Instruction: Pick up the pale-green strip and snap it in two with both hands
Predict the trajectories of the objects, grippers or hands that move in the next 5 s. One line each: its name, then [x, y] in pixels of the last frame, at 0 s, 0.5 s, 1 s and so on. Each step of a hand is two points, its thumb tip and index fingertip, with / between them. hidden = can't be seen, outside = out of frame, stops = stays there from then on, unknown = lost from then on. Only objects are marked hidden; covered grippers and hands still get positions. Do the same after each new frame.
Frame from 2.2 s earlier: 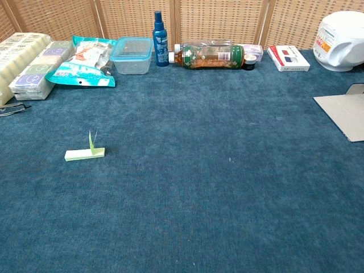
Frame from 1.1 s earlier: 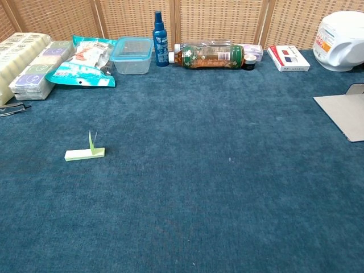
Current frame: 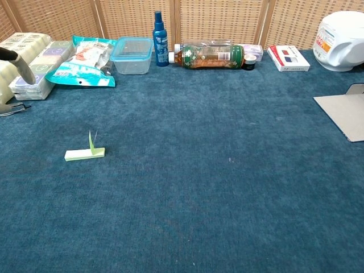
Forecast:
pale-green sticky note pad: [85, 154] [85, 154] [85, 154] [85, 154] [85, 154] [85, 154] [85, 154] [86, 152] [83, 136] [75, 108] [91, 91]
pale-green paper strip: [92, 143] [92, 143] [92, 143] [92, 143] [92, 143] [92, 143] [91, 143] [92, 143] [87, 127] [76, 97] [92, 77]
left robot hand: [12, 107]/[32, 84] [37, 128]/[51, 110] [59, 146]/[69, 131] [70, 154]/[79, 140] [77, 157]/[84, 144] [81, 160]/[87, 148] [82, 161]/[86, 150] [83, 159]/[85, 149] [79, 142]/[84, 132] [70, 112]/[79, 102] [85, 95]/[98, 84]

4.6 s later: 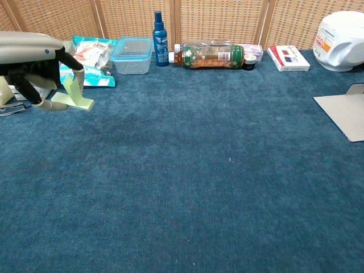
pale-green sticky note pad: [73, 102] [96, 88] [119, 78] [139, 83] [147, 90] [152, 93] [158, 95] [161, 98] [164, 101] [167, 101] [169, 100]
pale-green paper strip: [73, 91] [96, 74] [120, 63] [143, 68] [151, 75] [158, 78] [162, 80] [167, 83] [169, 86] [173, 86] [176, 86]
left robot hand: [68, 106]/[78, 96] [90, 92]/[103, 81] [112, 82]/[127, 73] [131, 86]/[148, 77] [140, 93]/[158, 84] [145, 97]/[163, 87] [150, 99]/[167, 88] [153, 102]/[171, 91] [156, 105]/[174, 94] [159, 104]/[177, 93] [162, 104]/[179, 93]
right robot hand: outside [340, 102]/[331, 43] [293, 101]/[279, 79] [260, 93]/[251, 78] [235, 86]/[224, 68] [220, 89]/[207, 63] [202, 91]/[189, 69] [189, 91]/[178, 73] [182, 90]/[171, 73] [178, 90]/[168, 73] [177, 91]/[169, 76]

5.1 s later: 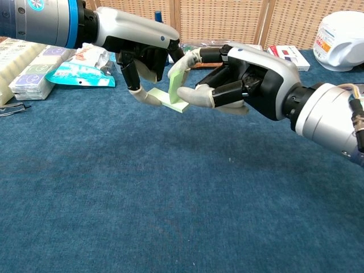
pale-green sticky note pad: [169, 100] [168, 101] [167, 102] [165, 105] [156, 105] [144, 109] [122, 103] [131, 129] [135, 136] stops
pale-green paper strip: [176, 86] [176, 87] [178, 91] [178, 93] [178, 92] [187, 98] [217, 94] [231, 125] [233, 134] stops
left robot hand: [162, 104]/[179, 93] [160, 104]/[178, 93] [159, 106]/[170, 95] [157, 110]/[167, 100] [150, 112]/[161, 101] [136, 113]/[147, 106] [116, 106]/[125, 99] [110, 104]/[132, 93] [84, 83]/[112, 64] [66, 67]/[94, 43] outside
right robot hand: [177, 91]/[169, 76] [177, 87]/[169, 79] [175, 88]/[175, 84] [176, 88]/[175, 85] [179, 89]/[179, 85] [188, 89]/[187, 85] [219, 86]/[217, 82] [256, 89]/[242, 69] [290, 76]/[274, 51] [332, 62]/[320, 37] [363, 58]/[358, 32]

